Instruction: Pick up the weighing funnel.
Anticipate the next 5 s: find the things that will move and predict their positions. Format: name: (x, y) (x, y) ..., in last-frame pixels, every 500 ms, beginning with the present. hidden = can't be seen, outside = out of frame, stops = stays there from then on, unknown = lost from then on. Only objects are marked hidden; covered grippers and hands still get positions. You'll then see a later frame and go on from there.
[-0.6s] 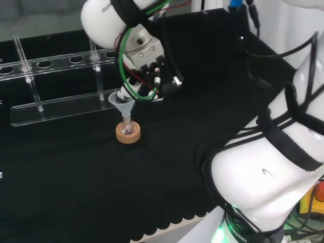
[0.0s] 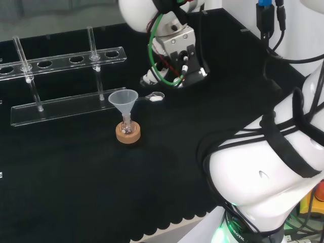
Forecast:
robot's hand: (147, 65) (166, 71) (168, 76) (165, 82) (163, 90) (160, 93) (161, 94) (160, 94) (156, 95) (158, 97) (161, 100)

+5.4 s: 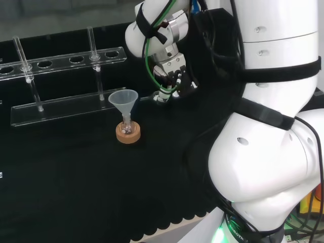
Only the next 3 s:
glass weighing funnel with white powder: (154, 97) (157, 95) (160, 94) (164, 92) (162, 90) (165, 84) (167, 79)
robot's hand: (164, 96) (171, 90) (174, 91) (174, 92) (172, 91) (175, 85) (178, 77)

